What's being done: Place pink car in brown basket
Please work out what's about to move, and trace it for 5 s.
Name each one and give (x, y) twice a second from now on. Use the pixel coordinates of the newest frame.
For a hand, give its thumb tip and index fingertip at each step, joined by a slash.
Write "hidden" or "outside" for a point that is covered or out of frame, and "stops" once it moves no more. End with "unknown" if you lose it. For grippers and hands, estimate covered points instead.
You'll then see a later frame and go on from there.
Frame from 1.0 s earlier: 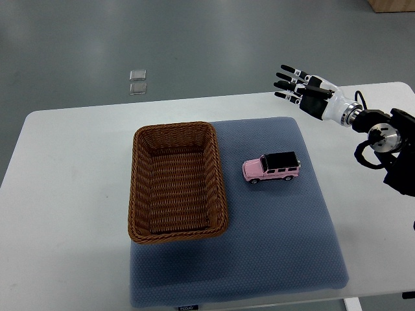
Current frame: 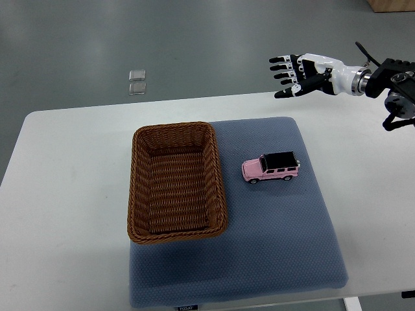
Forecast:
pink toy car: (272, 167) (272, 167) (272, 167) (272, 167) (272, 167) (271, 166) (270, 164) (251, 132) (188, 146) (168, 160) (174, 163)
white and black robot hand: (275, 95)/(270, 60) (285, 141)/(254, 103) (283, 188)/(248, 153) (282, 185)/(252, 153) (281, 182)/(255, 152) (281, 178)/(258, 151) (280, 173)/(260, 151) (265, 140)/(241, 117) (203, 154)/(178, 127) (181, 167)/(156, 143) (186, 169)/(162, 146)

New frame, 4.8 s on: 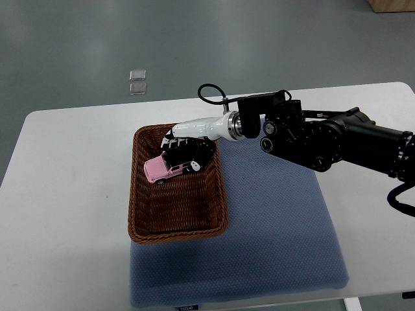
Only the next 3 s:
pink toy car: (173, 163) (174, 163) (180, 166) stops
white and black robot hand: (185, 169)/(161, 146) (186, 168)/(163, 146) (193, 162)/(160, 134) (205, 132)/(186, 98) (248, 101)/(233, 73) (282, 93)/(265, 72) (292, 93)/(276, 73)

